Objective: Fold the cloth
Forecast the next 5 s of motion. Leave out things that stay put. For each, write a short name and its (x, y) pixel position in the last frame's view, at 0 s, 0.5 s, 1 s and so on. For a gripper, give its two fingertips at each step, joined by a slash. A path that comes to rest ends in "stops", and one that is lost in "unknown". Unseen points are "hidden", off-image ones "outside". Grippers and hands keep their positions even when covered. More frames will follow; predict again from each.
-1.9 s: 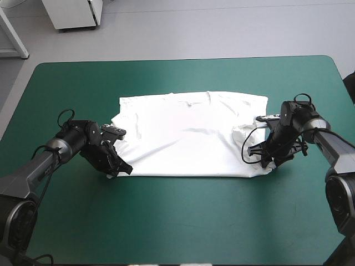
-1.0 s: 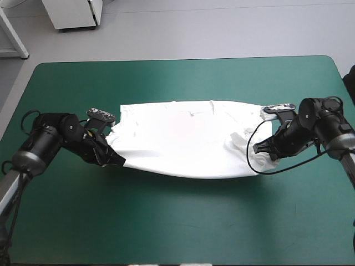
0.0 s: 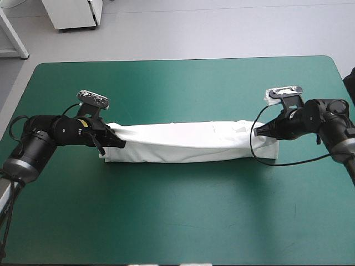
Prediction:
left gripper: (114, 139)/(115, 137) (118, 138)/(119, 136) (118, 142)/(120, 139) (120, 139)/(124, 132) (140, 137)/(144, 129) (169, 138)/(172, 132) (181, 139)/(183, 136) (183, 143)/(185, 140) stops
right gripper: (270, 136)/(270, 134) (261, 126)/(261, 123) (261, 130)/(260, 125) (268, 124)/(265, 111) (285, 129)/(280, 108) (297, 147)/(291, 126) (286, 143)/(281, 122) (277, 140)/(273, 121) (270, 138)/(267, 120) (263, 137)/(262, 120) (258, 134)/(257, 123)

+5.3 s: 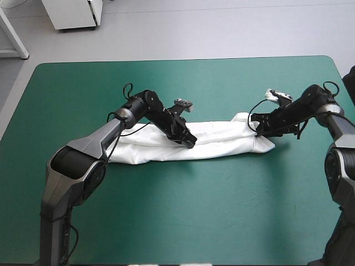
white cloth: (189, 140) (188, 139) (188, 137) (188, 135) (188, 135) (181, 135) (164, 138) (157, 139) (155, 140) stops
left gripper: (184, 144)/(186, 142) (184, 144)/(186, 142) (184, 144)/(186, 141) (184, 140)/(186, 137) (184, 133)/(188, 125) (171, 113)/(175, 101) (146, 100)/(152, 78) (127, 96)/(133, 69) (112, 94)/(115, 64) (98, 92)/(97, 59) (84, 93)/(82, 62)
right gripper: (257, 131)/(256, 127) (254, 125)/(253, 121) (252, 116)/(252, 112) (251, 108)/(251, 104) (250, 107)/(250, 103) (233, 107)/(233, 103) (182, 113)/(181, 109) (156, 119)/(156, 116) (148, 125)/(147, 121) (142, 131)/(141, 126) (167, 133)/(164, 124)

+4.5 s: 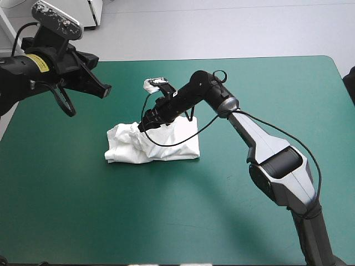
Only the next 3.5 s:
white cloth: (154, 140) (154, 140) (154, 140) (154, 140) (154, 140) (170, 138) (208, 136) (246, 136)
left gripper: (99, 91)/(98, 59) (85, 93)/(83, 62) (71, 95)/(68, 66) (68, 95)/(66, 66) (70, 96)/(69, 67) (69, 98)/(68, 69) (70, 101)/(70, 70) (73, 102)/(74, 71)
right gripper: (140, 131)/(139, 126) (165, 133)/(163, 124) (190, 134)/(186, 122) (191, 138)/(187, 124) (188, 137)/(187, 130) (205, 134)/(204, 130) (244, 135)/(243, 131) (285, 139)/(283, 135)

